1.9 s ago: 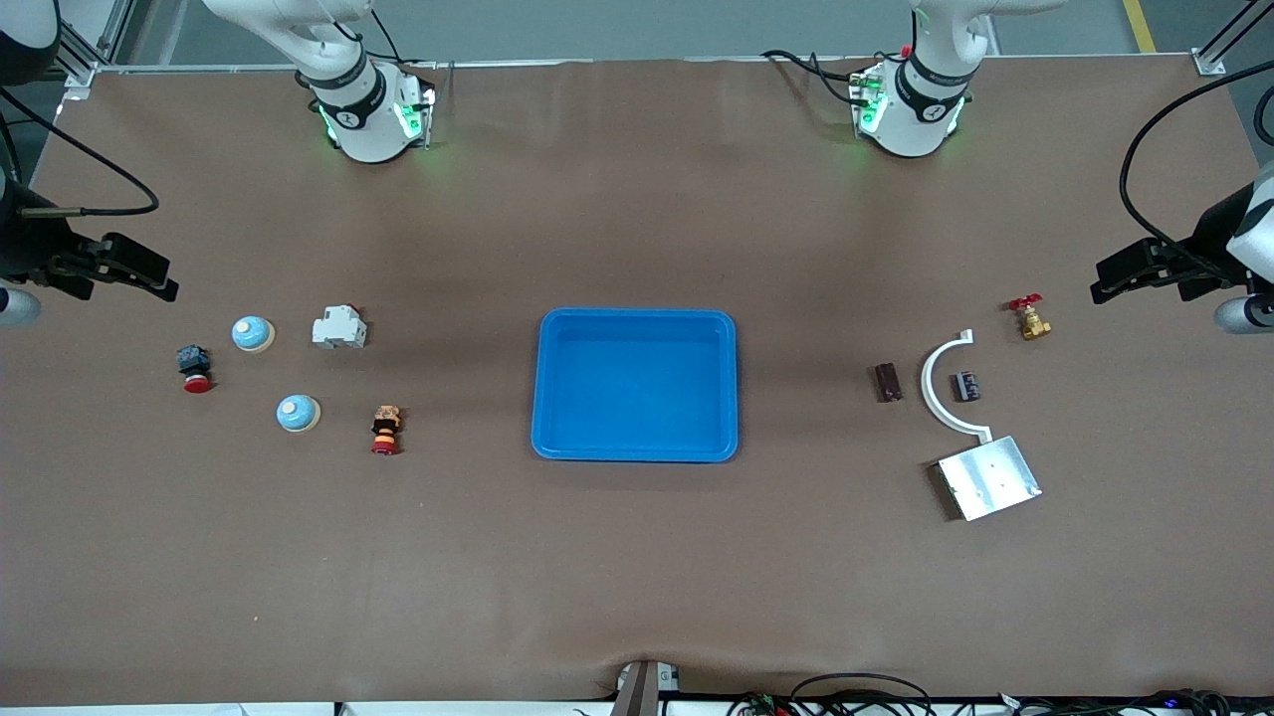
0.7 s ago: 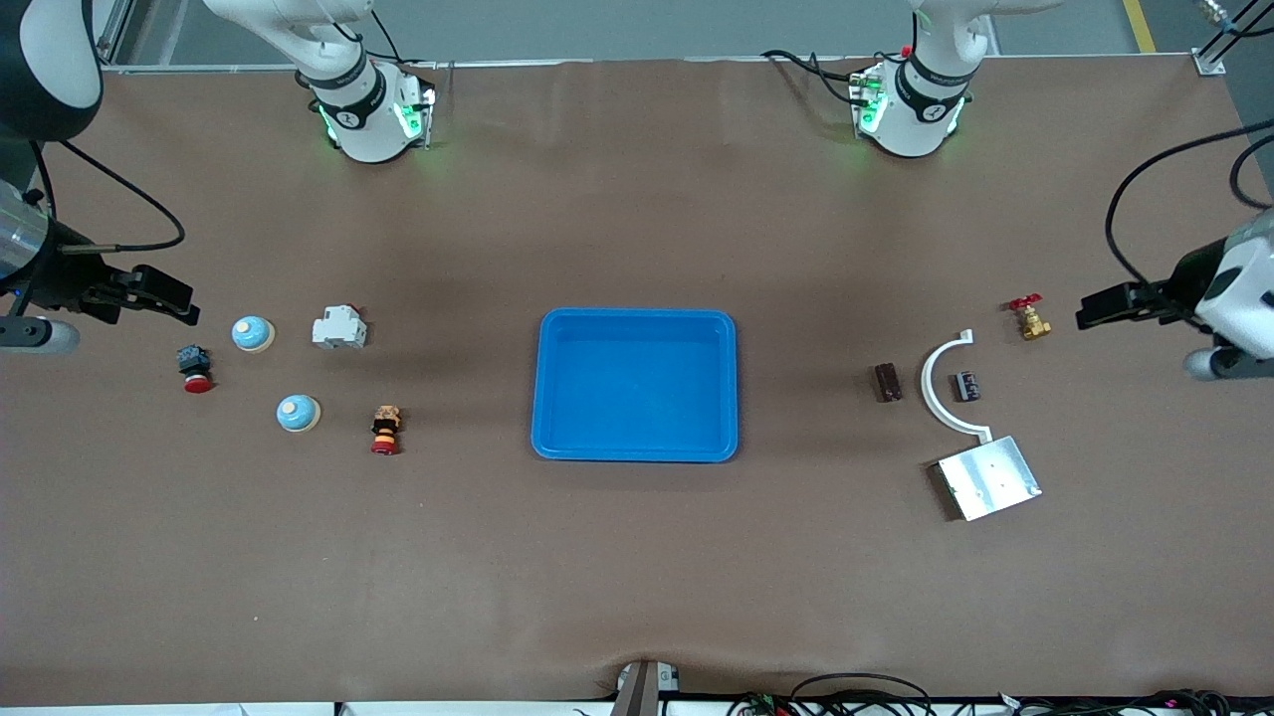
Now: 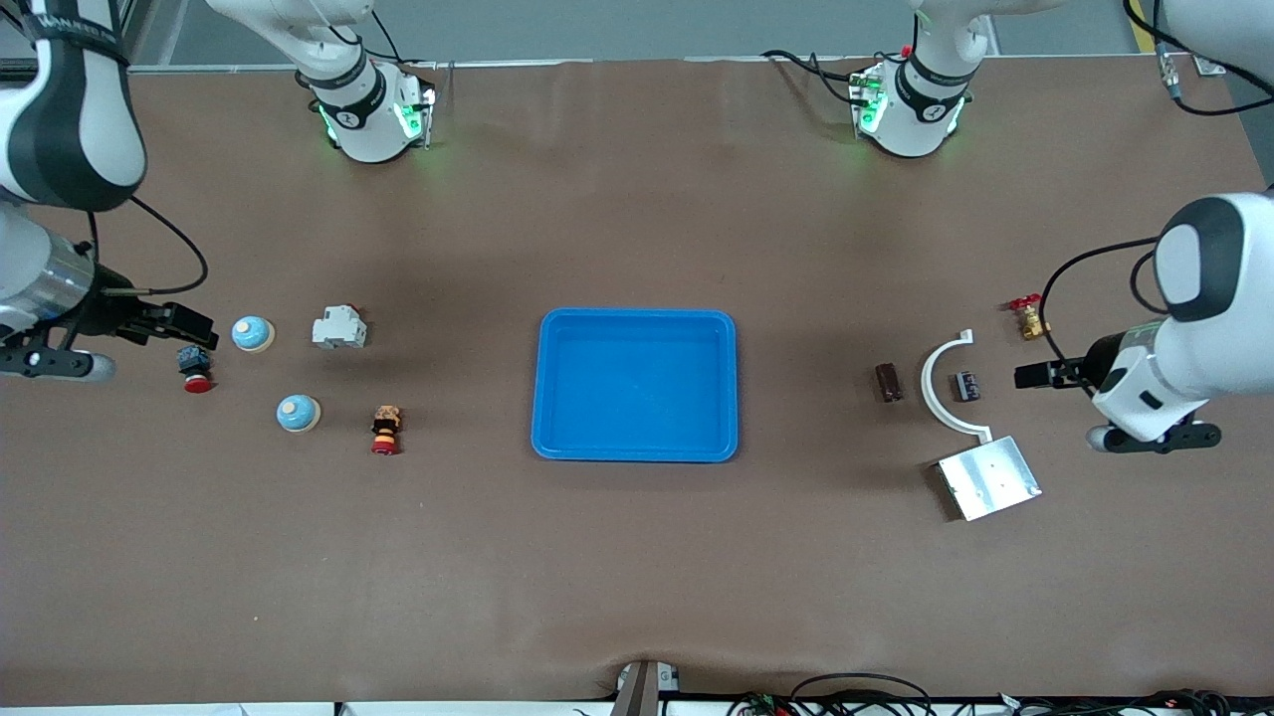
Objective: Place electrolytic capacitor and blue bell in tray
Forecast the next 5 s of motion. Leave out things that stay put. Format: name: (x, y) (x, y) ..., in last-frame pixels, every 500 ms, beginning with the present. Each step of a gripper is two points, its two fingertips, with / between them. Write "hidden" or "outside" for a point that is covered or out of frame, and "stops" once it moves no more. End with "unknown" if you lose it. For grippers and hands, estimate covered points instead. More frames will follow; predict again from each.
robot's left gripper: (1020, 381)/(1084, 377) (983, 402)/(1041, 398) (960, 410)/(1014, 405) (951, 408)/(1003, 402) (948, 403)/(999, 397) (945, 398)/(996, 391) (952, 395)/(1003, 388) (951, 392)/(1003, 385) (950, 390)/(1001, 384) (954, 389)/(994, 384) (962, 388)/(980, 384)
robot's right gripper: (149, 339)/(213, 343) (181, 355)/(239, 360) (201, 374)/(256, 380) (227, 391)/(278, 397) (246, 406)/(295, 412) (260, 409)/(308, 415) (272, 408)/(320, 413) (273, 408)/(320, 413) (280, 412)/(313, 416) stops

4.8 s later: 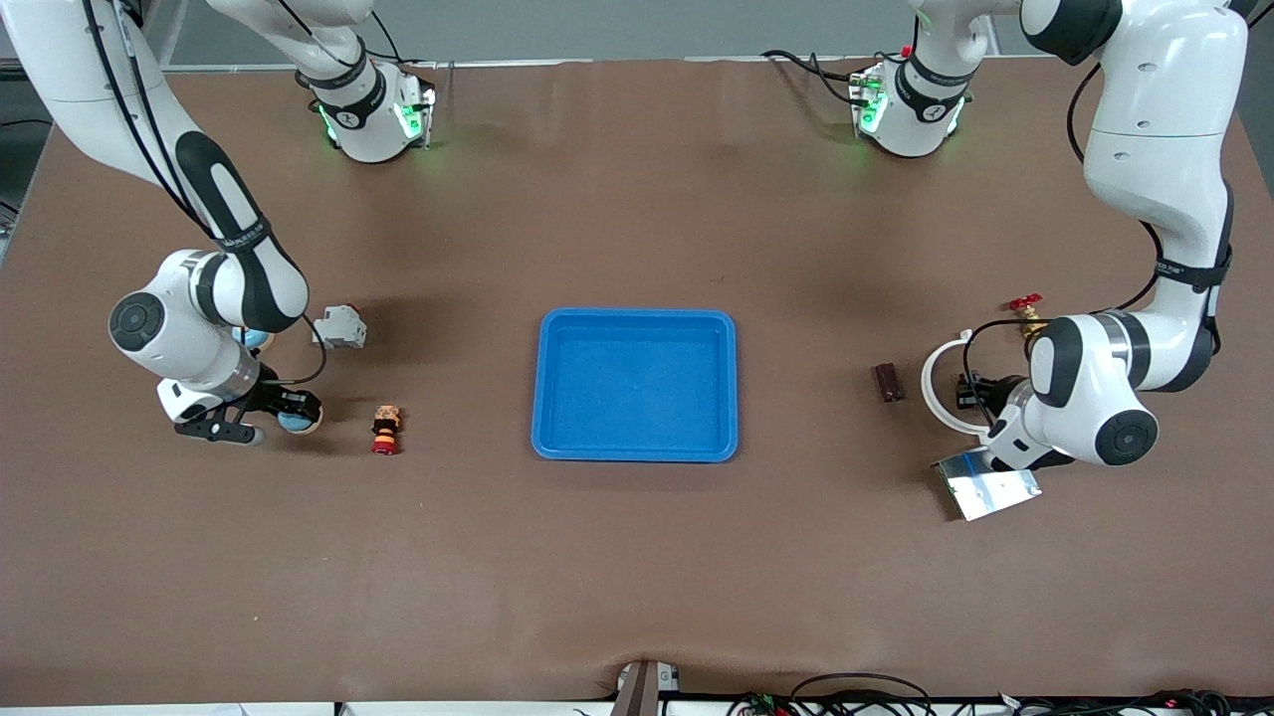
light blue bell: (297, 412) (297, 404) (312, 384) (326, 365) (377, 349) (430, 336) (472, 328) (499, 329) (523, 338) (546, 346) (561, 348)
small black capacitor with grey stripe: (965, 386) (965, 388) (974, 383) (982, 379) (926, 356) (856, 346) (782, 355) (736, 363) (712, 364) (689, 366) hidden
robot's left gripper: (962, 387)/(981, 384) (960, 389)/(978, 385) (975, 385)/(994, 380) (983, 378)/(1004, 373) (927, 359)/(948, 353) (846, 347)/(867, 339) (771, 355)/(790, 345) (725, 369)/(743, 359) (709, 365)/(725, 356) (697, 361)/(713, 352) (693, 357)/(709, 348)
robot's right gripper: (281, 412)/(313, 416) (279, 402)/(312, 406) (276, 382)/(309, 389) (304, 360)/(337, 370) (365, 338)/(396, 353) (412, 326)/(441, 345) (464, 314)/(491, 335) (486, 310)/(512, 332) (517, 320)/(542, 344) (534, 331)/(556, 356) (552, 332)/(574, 356)

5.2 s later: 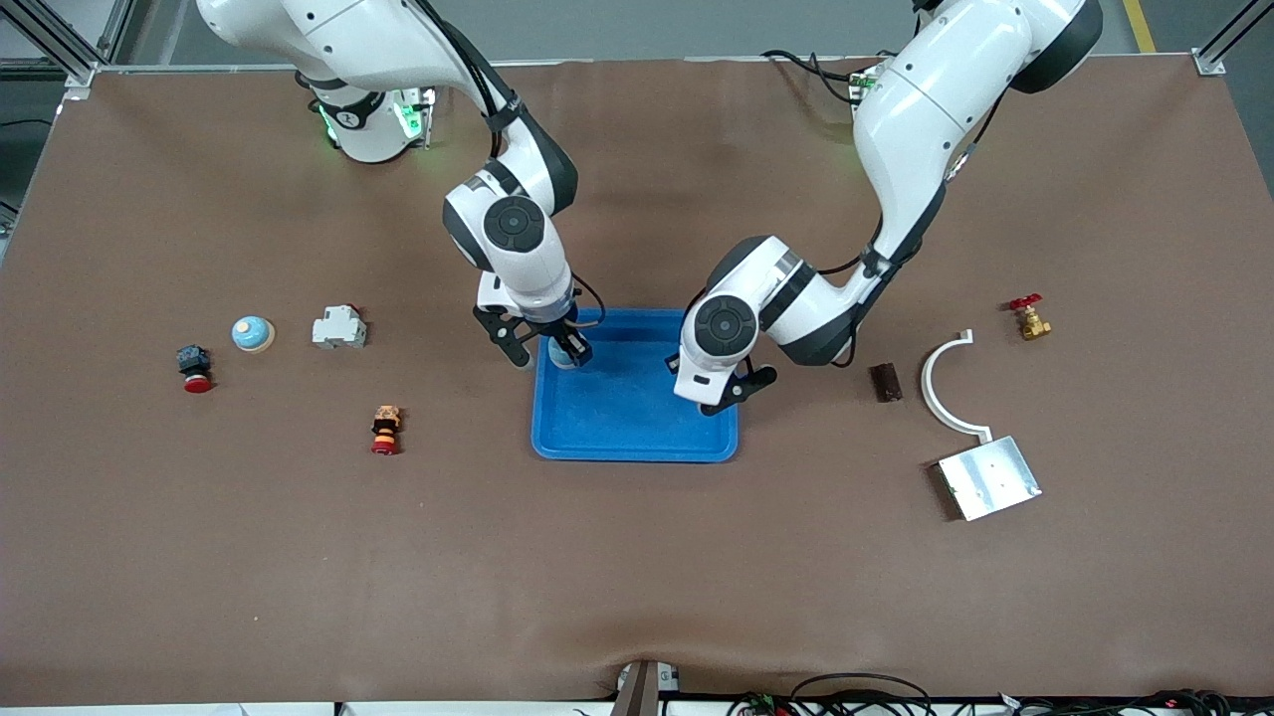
light blue bell: (567, 350) (577, 362) (581, 364) (584, 366) stops
robot's left gripper: (693, 355)/(709, 346) (685, 360)/(715, 343) (676, 370)/(721, 344) (725, 370)/(777, 344) (807, 353)/(868, 336) (890, 331)/(955, 321) (941, 339)/(1003, 333) (923, 351)/(980, 346) (883, 361)/(936, 360) (868, 370)/(918, 368) (862, 375)/(911, 373)
robot's right gripper: (556, 335)/(577, 359) (565, 346)/(585, 371) (575, 351)/(595, 375) (577, 352)/(597, 377) (578, 354)/(598, 379) (581, 356)/(601, 382) (573, 352)/(603, 387) (565, 351)/(598, 389) (505, 352)/(550, 385) (422, 355)/(477, 385) (293, 359)/(357, 379)

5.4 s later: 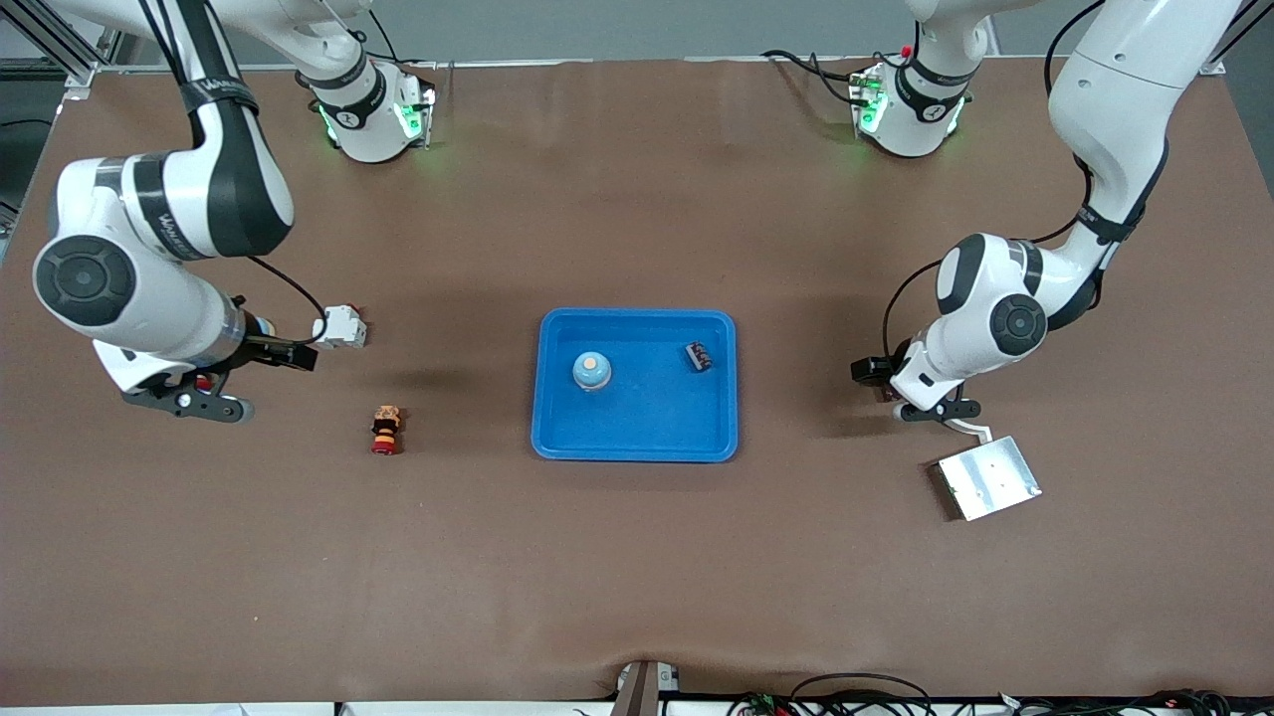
dark brown cylindrical capacitor: (888, 380) (888, 380) (886, 381) (882, 384) (872, 392) (839, 402) (773, 411) (719, 407) (688, 406) stops
robot's left gripper: (858, 377)/(906, 374) (858, 382)/(901, 377) (872, 385)/(888, 383) (873, 386)/(888, 384) (866, 392)/(883, 389) (841, 407)/(858, 400) (772, 411)/(788, 403) (722, 404)/(737, 395) (691, 405)/(704, 395) stops
robot's right gripper: (237, 349)/(304, 363) (217, 359)/(280, 367) (199, 358)/(257, 362) (180, 348)/(234, 350) (195, 340)/(246, 342) (196, 331)/(246, 334) (206, 333)/(255, 336) (218, 332)/(266, 335) (221, 331)/(268, 334) (224, 331)/(271, 334) (234, 334)/(268, 336)

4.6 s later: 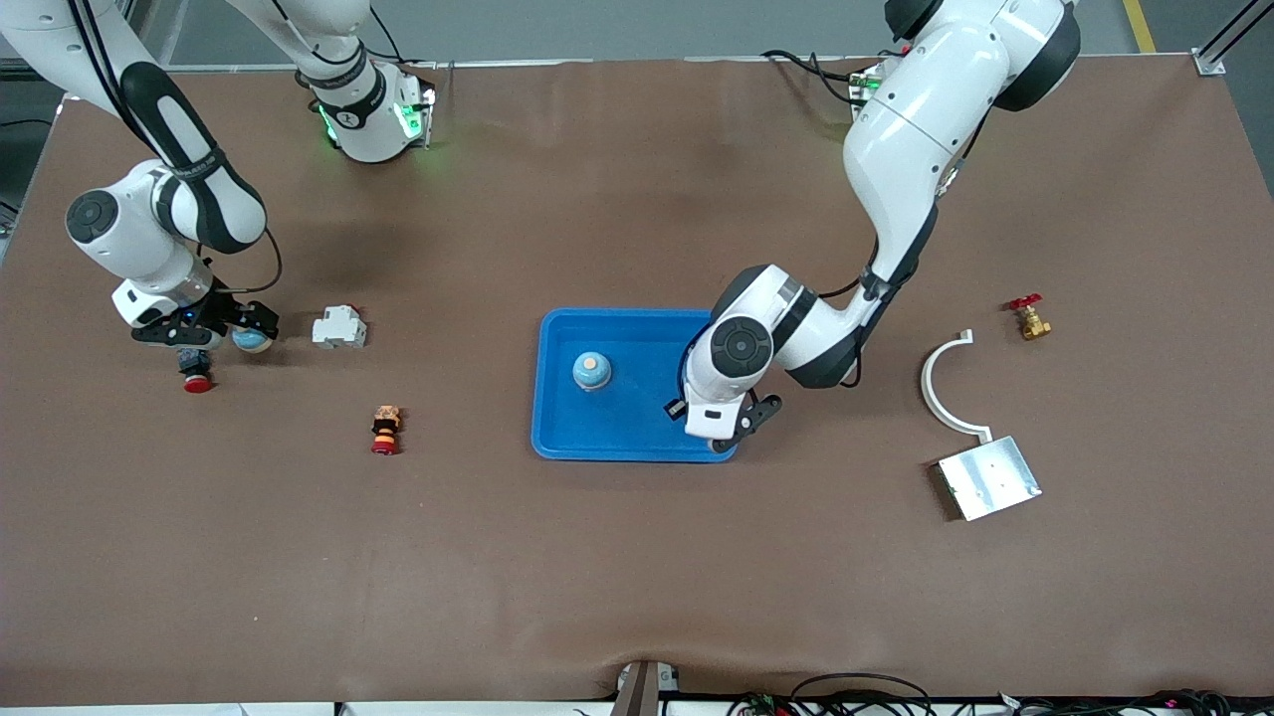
light blue bell: (251, 332) (253, 334) (257, 338) (277, 343) (298, 347) (343, 354) (401, 354) (465, 362) (523, 379) (560, 400) (572, 412)
robot's left gripper: (686, 403)/(699, 393) (686, 404)/(699, 394) (684, 409)/(705, 393) (671, 421)/(711, 390) (680, 416)/(724, 382) (759, 393)/(810, 356) (904, 377)/(967, 348) (1008, 337)/(1079, 324) (1034, 317)/(1104, 310) (1043, 302)/(1112, 296) (1043, 304)/(1113, 298)
robot's right gripper: (224, 331)/(271, 334) (235, 335)/(268, 337) (238, 337)/(271, 340) (259, 343)/(291, 348) (279, 344)/(311, 352) (330, 349)/(361, 362) (384, 345)/(414, 364) (450, 349)/(478, 372) (512, 367)/(537, 393) (549, 385)/(572, 412) (557, 395)/(579, 422)

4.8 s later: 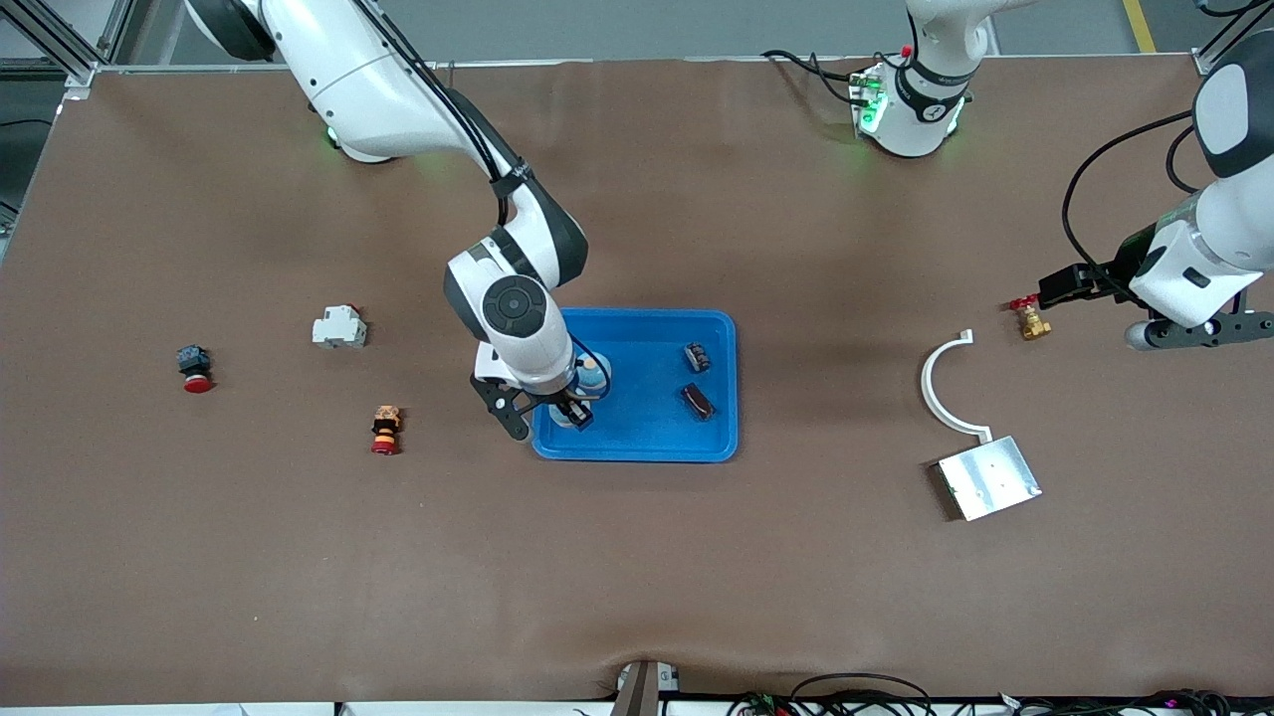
robot's left gripper: (1043, 304)/(1112, 297) (1041, 305)/(1110, 299) (1034, 308)/(1103, 303) (1030, 308)/(1098, 303) (1026, 308)/(1094, 304) (1025, 309)/(1094, 304) (1025, 309)/(1094, 304) (1033, 312)/(1102, 306) (1065, 302)/(1139, 296) (1090, 298)/(1170, 292) (1105, 296)/(1189, 290)
robot's right gripper: (555, 393)/(578, 420) (567, 404)/(589, 430) (573, 407)/(594, 434) (573, 407)/(594, 434) (571, 405)/(595, 436) (574, 408)/(605, 447) (561, 401)/(598, 439) (495, 414)/(543, 443) (379, 427)/(440, 448) (271, 428)/(339, 440) (200, 402)/(273, 409)

